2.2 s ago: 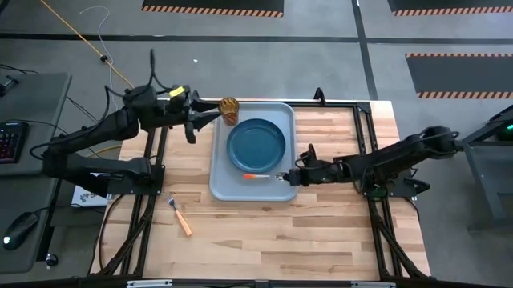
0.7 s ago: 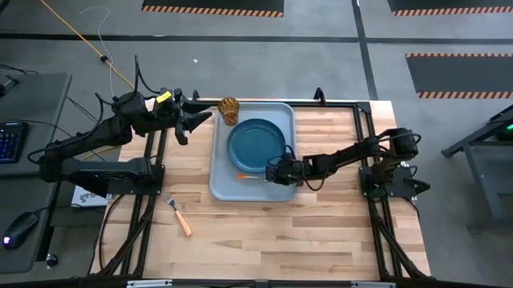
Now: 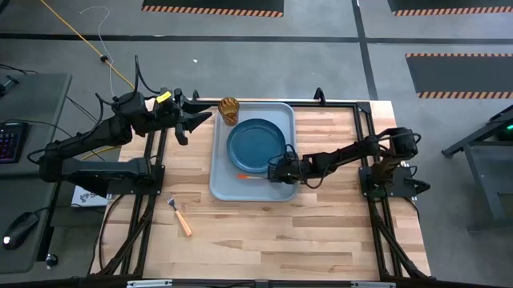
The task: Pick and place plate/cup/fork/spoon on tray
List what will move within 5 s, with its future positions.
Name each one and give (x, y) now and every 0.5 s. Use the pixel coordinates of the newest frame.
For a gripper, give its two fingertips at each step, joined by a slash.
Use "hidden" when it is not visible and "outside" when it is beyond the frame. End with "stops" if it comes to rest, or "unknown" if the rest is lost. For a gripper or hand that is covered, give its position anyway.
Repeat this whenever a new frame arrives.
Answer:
robot's left gripper: (210, 105)/(212, 112) (210, 105)/(212, 112) (210, 104)/(211, 111) (209, 101)/(211, 107) (208, 98)/(210, 104) (208, 98)/(210, 104) (209, 101)/(211, 108) (204, 177)/(201, 184) (189, 223)/(183, 230) stops
robot's right gripper: (272, 178)/(277, 179) (274, 178)/(279, 178) (288, 176)/(293, 175) (284, 179)/(284, 179) (283, 178)/(283, 178) (280, 179)/(280, 179) (282, 178)/(282, 178) (309, 166)/(309, 166) (309, 161)/(309, 161) stops

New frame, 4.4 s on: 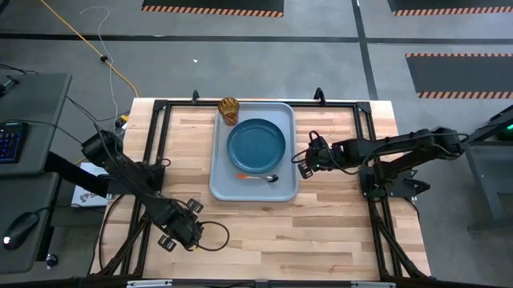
fork with wooden handle: hidden hidden hidden hidden (222, 155) (247, 135) (264, 143) (268, 145) (274, 148) (275, 148) (277, 152)
robot's left gripper: (189, 225)/(184, 232) (189, 226)/(184, 233) (185, 223)/(179, 230) (192, 221)/(190, 223) (223, 155)/(224, 158) (248, 118)/(249, 120) (268, 135)/(268, 138) (269, 131)/(269, 134) (277, 136)/(277, 138) (275, 135)/(275, 137) (274, 131)/(274, 136)
robot's right gripper: (309, 161)/(309, 161) (309, 161)/(309, 161) (309, 161)/(309, 161) (308, 162)/(308, 162) (285, 169)/(286, 169) (269, 154)/(269, 149) (269, 154)/(269, 148) (269, 151)/(268, 142) (269, 149)/(268, 140) (269, 149)/(269, 145) (270, 151)/(270, 150)

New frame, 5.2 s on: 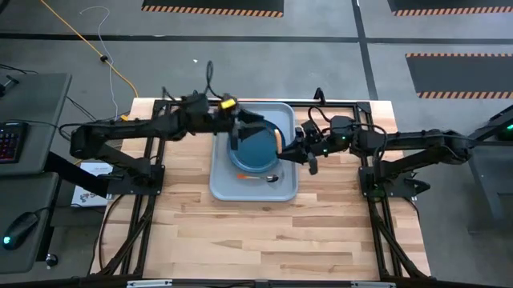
fork with wooden handle: (280, 155) (281, 153) (279, 151) (272, 149) (265, 148) (255, 144) (241, 141) (234, 150) (241, 160) (248, 162) (248, 162)
robot's left gripper: (265, 120)/(266, 128) (256, 137)/(254, 148) (274, 170)/(266, 173) (270, 178)/(261, 182) (267, 173)/(267, 173) (251, 169)/(251, 169) (231, 155)/(231, 155) (220, 158)/(220, 158) (224, 163)/(224, 163) (234, 163)/(234, 163) (234, 163)/(234, 163)
robot's right gripper: (277, 154)/(276, 153) (291, 151)/(289, 150) (275, 154)/(273, 153) (267, 144)/(265, 143) (267, 146)/(265, 145) (278, 135)/(270, 133) (269, 129)/(268, 124) (266, 143)/(268, 132) (260, 163)/(261, 149) (262, 166)/(264, 152) (261, 167)/(262, 156)

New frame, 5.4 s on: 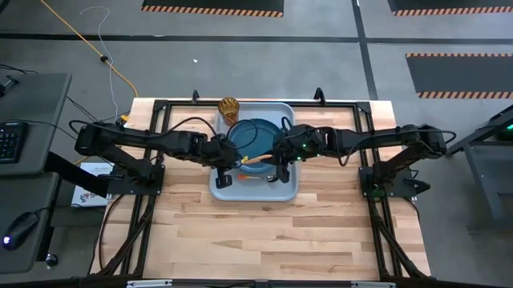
fork with wooden handle: (248, 162) (259, 158) (270, 155) (280, 154) (279, 125) (256, 116) (248, 110) (238, 107) stops
robot's left gripper: (235, 163)/(235, 163) (232, 158)/(234, 164) (220, 134)/(224, 144) (224, 123)/(226, 130) (231, 123)/(232, 127) (248, 117)/(250, 122) (246, 110)/(247, 115) (235, 97)/(237, 102) (223, 87)/(225, 93) (224, 88)/(226, 92) (221, 91)/(221, 91)
robot's right gripper: (261, 163)/(262, 160) (266, 162)/(266, 161) (286, 160)/(286, 158) (296, 154)/(296, 153) (292, 133)/(292, 132) (274, 127)/(274, 126) (265, 120)/(265, 119) (256, 118)/(256, 117) stops

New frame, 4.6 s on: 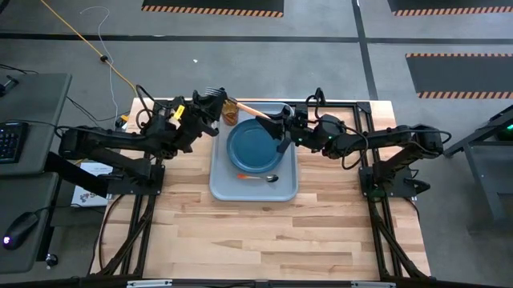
fork with wooden handle: (240, 106) (237, 105) (228, 110) (228, 127) (236, 151) (244, 174) (248, 176) (250, 176) (252, 176) (256, 181) (275, 185)
robot's left gripper: (224, 88)/(226, 92) (221, 92)/(221, 92) (211, 91)/(211, 91) (222, 114)/(222, 114) (246, 155)/(246, 155) (255, 169)/(255, 169) (260, 169)/(260, 169) (263, 168)/(263, 168) (262, 168)/(262, 168) (262, 164)/(261, 168) (251, 133)/(251, 141)
robot's right gripper: (257, 117)/(257, 116) (258, 117)/(258, 115) (266, 118)/(267, 113) (279, 128)/(281, 122) (283, 138)/(285, 132) (274, 161)/(275, 155) (264, 168)/(265, 161) (260, 168)/(261, 161) (260, 165)/(260, 164) (269, 160)/(269, 160) (286, 163)/(286, 163)

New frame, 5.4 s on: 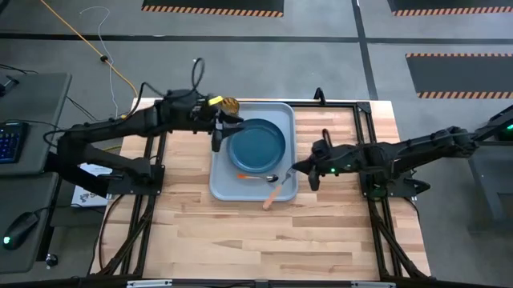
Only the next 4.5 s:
fork with wooden handle: (279, 188) (272, 173) (261, 180) (259, 188) (259, 187) (258, 187) (259, 187) (257, 187) (255, 188) (253, 188)
robot's left gripper: (244, 121)/(245, 127) (226, 111)/(227, 116) (221, 104)/(223, 109) (220, 103)/(222, 108) (218, 101)/(219, 105) stops
robot's right gripper: (292, 167)/(292, 167) (298, 161)/(298, 161) (287, 173)/(287, 173) (281, 181)/(281, 181) (283, 180)/(283, 180) (282, 180)/(282, 180) (281, 179)/(283, 181) (278, 185)/(283, 187) (274, 183)/(279, 185) (274, 185)/(279, 187)

